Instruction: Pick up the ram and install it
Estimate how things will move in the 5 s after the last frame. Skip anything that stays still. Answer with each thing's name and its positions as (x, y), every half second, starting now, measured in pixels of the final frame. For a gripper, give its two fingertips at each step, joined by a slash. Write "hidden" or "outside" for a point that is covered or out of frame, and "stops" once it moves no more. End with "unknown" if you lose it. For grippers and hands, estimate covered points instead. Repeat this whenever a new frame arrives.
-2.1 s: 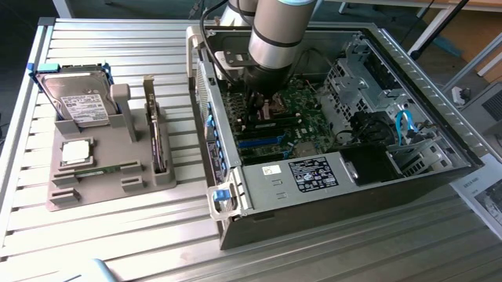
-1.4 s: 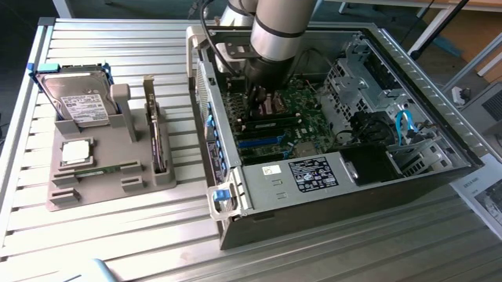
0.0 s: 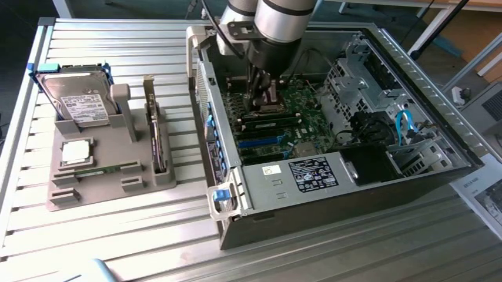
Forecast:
black robot gripper: (248, 110)/(248, 108) (248, 108)/(248, 106) (251, 104)/(251, 102) (253, 99)/(253, 97) (254, 99)/(254, 96) (257, 98)/(257, 96) (267, 98)/(267, 95) (276, 97)/(276, 95) (284, 96)/(284, 94) (296, 96)/(296, 93) (300, 94)/(300, 92)

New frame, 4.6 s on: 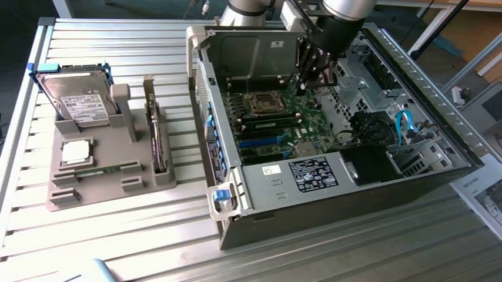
black robot gripper: (299, 96)/(299, 93) (301, 94)/(301, 92) (303, 92)/(303, 90) (304, 89)/(304, 86) (305, 85)/(305, 83) stops

